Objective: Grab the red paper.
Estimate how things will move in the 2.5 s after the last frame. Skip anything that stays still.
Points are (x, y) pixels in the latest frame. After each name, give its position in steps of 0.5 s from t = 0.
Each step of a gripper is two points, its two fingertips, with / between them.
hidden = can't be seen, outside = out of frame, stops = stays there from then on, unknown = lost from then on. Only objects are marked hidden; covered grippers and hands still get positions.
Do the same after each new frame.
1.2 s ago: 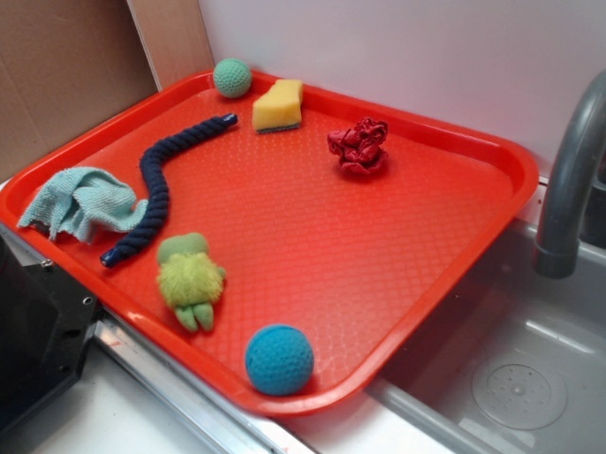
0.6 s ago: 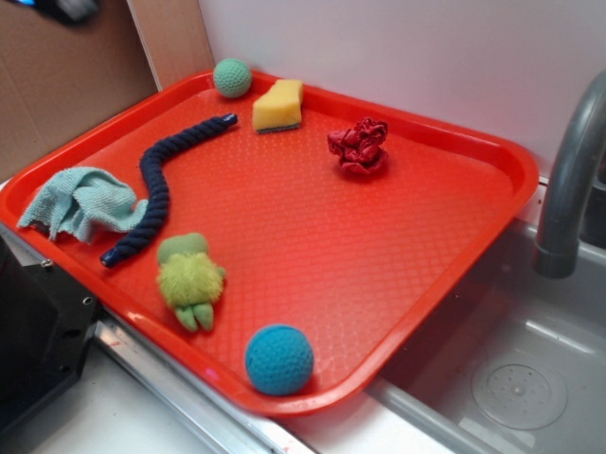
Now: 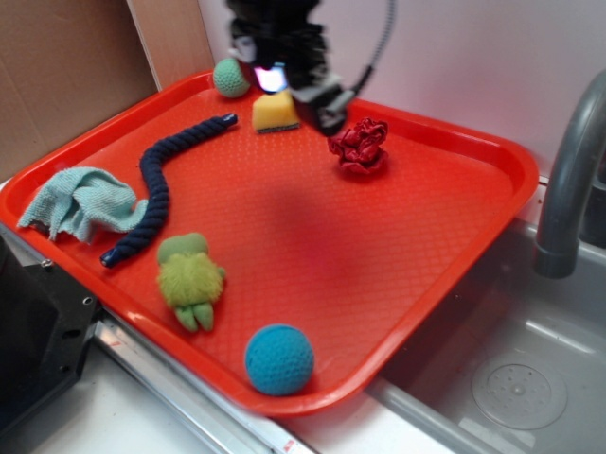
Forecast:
crumpled red paper: (359, 147) (359, 147) (361, 147) (364, 146) (354, 148) (344, 149)
robot's right gripper: (278, 96)/(323, 126) (351, 122)/(396, 154) (357, 140)/(400, 173) (367, 146)/(406, 175) (362, 146)/(397, 169) (319, 146)/(353, 168)

